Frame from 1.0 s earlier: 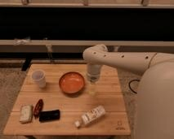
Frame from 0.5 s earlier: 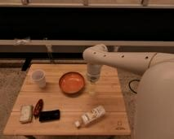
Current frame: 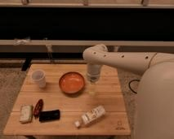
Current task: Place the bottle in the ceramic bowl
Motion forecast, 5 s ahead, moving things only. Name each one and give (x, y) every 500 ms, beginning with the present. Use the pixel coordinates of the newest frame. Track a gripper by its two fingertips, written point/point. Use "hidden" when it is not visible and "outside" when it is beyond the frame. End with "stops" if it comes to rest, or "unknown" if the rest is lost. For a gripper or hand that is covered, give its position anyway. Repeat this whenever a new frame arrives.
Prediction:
clear plastic bottle with white label: (91, 116) (91, 116) (91, 116) (91, 116) (91, 116) (91, 116) (91, 117) (91, 115) (92, 103) (89, 91) (82, 82)
robot's right gripper: (91, 96)/(89, 81) (91, 96)/(89, 81) (91, 96)/(89, 81) (94, 101)/(90, 84) (100, 113)/(95, 94) (99, 119)/(93, 101) (97, 120)/(92, 105) (96, 115)/(94, 110) (98, 105)/(98, 104) (93, 90)/(93, 89) (86, 83)/(85, 80)

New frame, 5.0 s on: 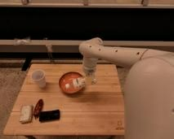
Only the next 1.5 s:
clear plastic bottle with white label: (82, 82) (76, 80) (75, 80) (74, 79)
robot's right gripper: (86, 83)/(85, 80) (82, 85)/(78, 75) (82, 86)/(78, 73) (82, 85)/(78, 72)

